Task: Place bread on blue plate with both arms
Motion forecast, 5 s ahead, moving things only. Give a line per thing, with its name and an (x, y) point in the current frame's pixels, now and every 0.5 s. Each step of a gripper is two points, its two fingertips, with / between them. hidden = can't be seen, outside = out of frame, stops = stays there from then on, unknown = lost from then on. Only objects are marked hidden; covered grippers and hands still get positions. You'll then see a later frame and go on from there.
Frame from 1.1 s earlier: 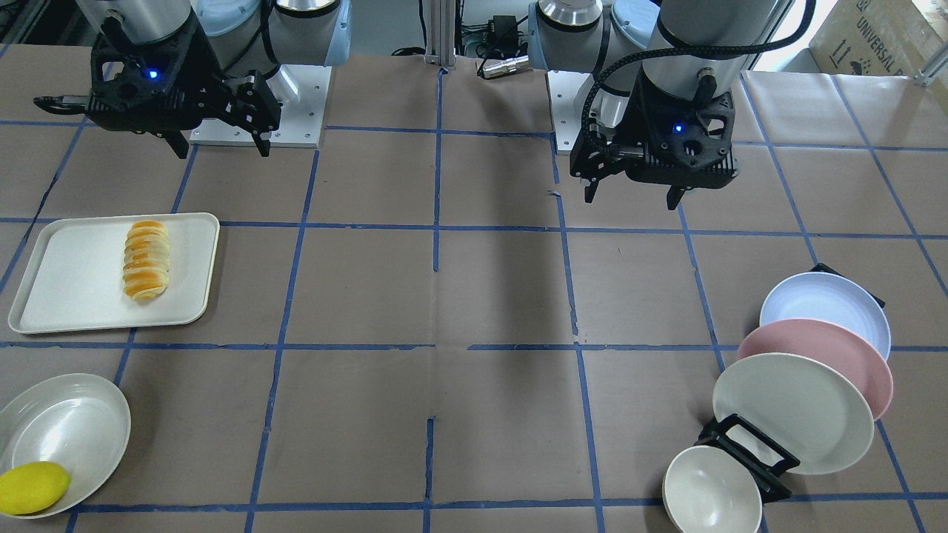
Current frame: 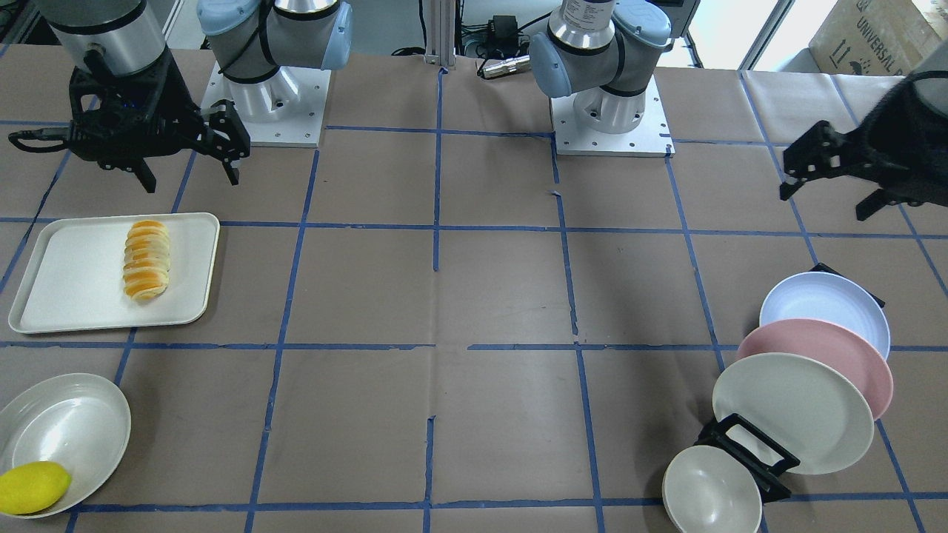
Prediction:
striped bread roll: (147, 259) (147, 259) (147, 259) (150, 258) (153, 258) (156, 257) (160, 254) (152, 250) (110, 250) (67, 250) (60, 246)
blue plate: (825, 321) (825, 321) (825, 321) (825, 321) (825, 321) (828, 319) (841, 302) (859, 259) (808, 229) (757, 198) (643, 242)
robot's left gripper: (851, 215)/(780, 197) (937, 247)/(880, 223) (927, 327)/(884, 305) (900, 367)/(863, 346) (883, 368)/(856, 351) (874, 360)/(872, 359) (896, 341)/(894, 340) (929, 283)/(926, 282) (922, 226)/(919, 224) (830, 220)/(827, 219) (685, 268)/(681, 266)
robot's right gripper: (234, 181)/(159, 187) (171, 214)/(103, 225) (166, 243)/(107, 256) (175, 267)/(123, 282) (187, 261)/(137, 275) (186, 248)/(136, 262) (174, 241)/(144, 249) (158, 243)/(151, 245) (142, 245)/(138, 246) (74, 242)/(68, 243) (29, 239)/(22, 239)

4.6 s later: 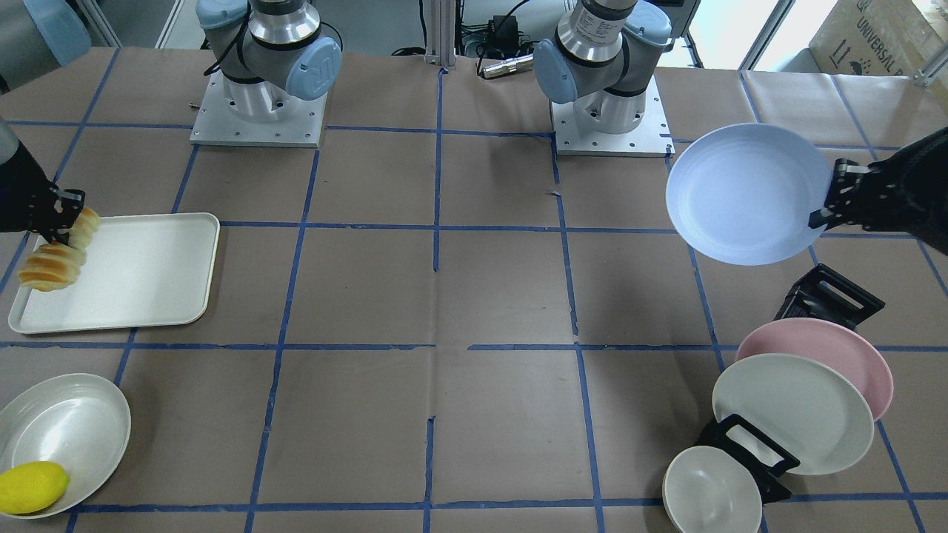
striped bread roll: (61, 250) (59, 246) (58, 241) (134, 265) (241, 301) (348, 337) (383, 345) (407, 349) (416, 349) stops
blue plate: (749, 194) (626, 250) (502, 307) (457, 331) (443, 342) (429, 354) stops
robot's left gripper: (812, 225)/(809, 223) (660, 277)/(657, 275) (538, 334)/(536, 332) (483, 370)/(481, 368) (491, 397)/(469, 383) (601, 365)/(542, 337) (678, 271)/(607, 251) (668, 239)/(597, 230) (671, 234)/(600, 229) (675, 216)/(604, 222) (668, 219)/(599, 225)
robot's right gripper: (64, 242)/(58, 242) (24, 238)/(18, 238) (41, 231)/(34, 231) (152, 244)/(146, 245) (269, 280)/(263, 280) (351, 325)/(346, 325) (407, 339)/(402, 339) (420, 339)/(415, 339) (439, 338)/(410, 334) (436, 342)/(379, 333) (351, 371)/(277, 366)

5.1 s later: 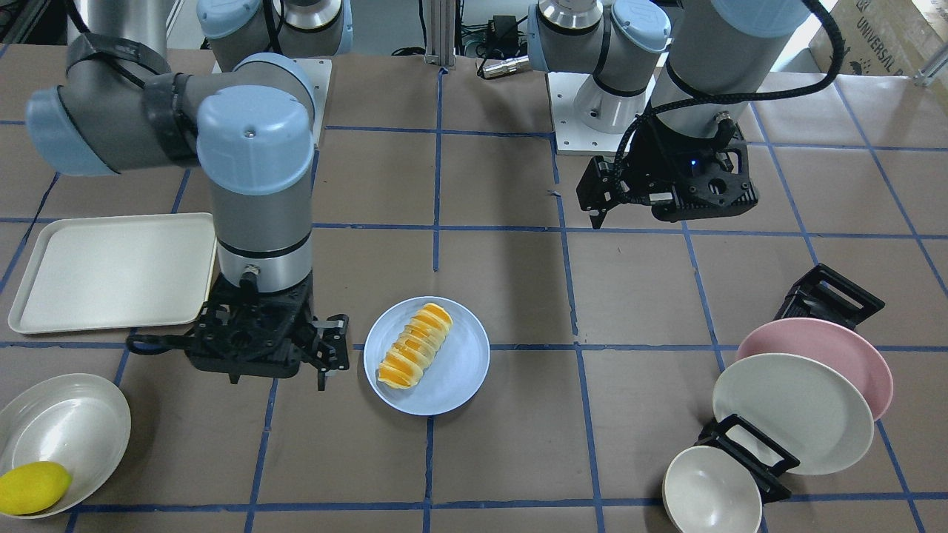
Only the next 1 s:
robot's right gripper: (320, 379)/(242, 373) (255, 327)/(171, 317) (255, 214)/(177, 208)

